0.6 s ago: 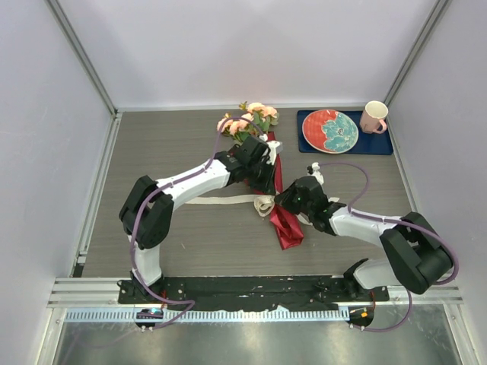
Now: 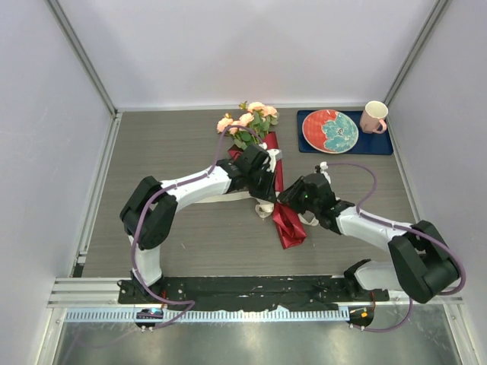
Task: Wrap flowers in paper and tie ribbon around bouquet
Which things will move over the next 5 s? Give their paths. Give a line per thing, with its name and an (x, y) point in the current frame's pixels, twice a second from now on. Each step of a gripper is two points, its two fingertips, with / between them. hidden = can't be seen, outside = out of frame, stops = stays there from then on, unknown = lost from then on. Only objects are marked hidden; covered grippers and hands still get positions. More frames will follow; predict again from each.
robot's left gripper: (276, 201)/(276, 201) (275, 203)/(275, 203) (274, 205)/(274, 205) (271, 201)/(279, 203) (274, 190)/(280, 192) (273, 201)/(279, 203) (276, 196)/(276, 196) (280, 188)/(280, 188) stops
robot's right gripper: (277, 196)/(281, 200) (280, 195)/(288, 203) (276, 199)/(276, 200) (279, 205)/(279, 205) (281, 205)/(281, 205) (281, 205)/(281, 205) (282, 207)/(282, 207) (277, 200)/(288, 201) (274, 193)/(289, 191) (270, 194)/(280, 192) (274, 191)/(283, 190)

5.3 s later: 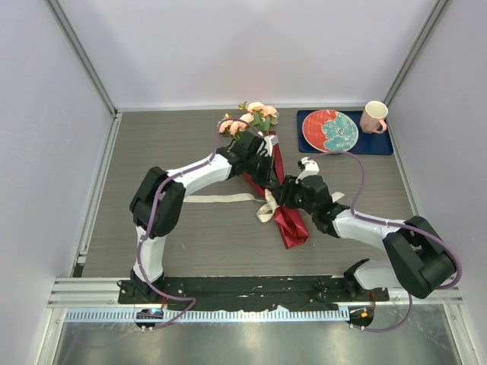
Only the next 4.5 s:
robot's left gripper: (281, 188)/(281, 188) (280, 187)/(280, 187) (268, 186)/(280, 186) (253, 225)/(268, 230) (260, 213)/(272, 217) (267, 214)/(270, 215) (268, 221)/(268, 221) (236, 235)/(236, 235) (229, 238)/(229, 238) (218, 233)/(218, 233)
robot's right gripper: (274, 192)/(283, 192) (272, 189)/(283, 190) (278, 190)/(278, 190) (278, 189)/(278, 189) (278, 188)/(278, 188) (278, 187)/(278, 187) (279, 184)/(279, 184) (290, 180)/(290, 180) (304, 186)/(304, 186) (304, 185)/(304, 185)

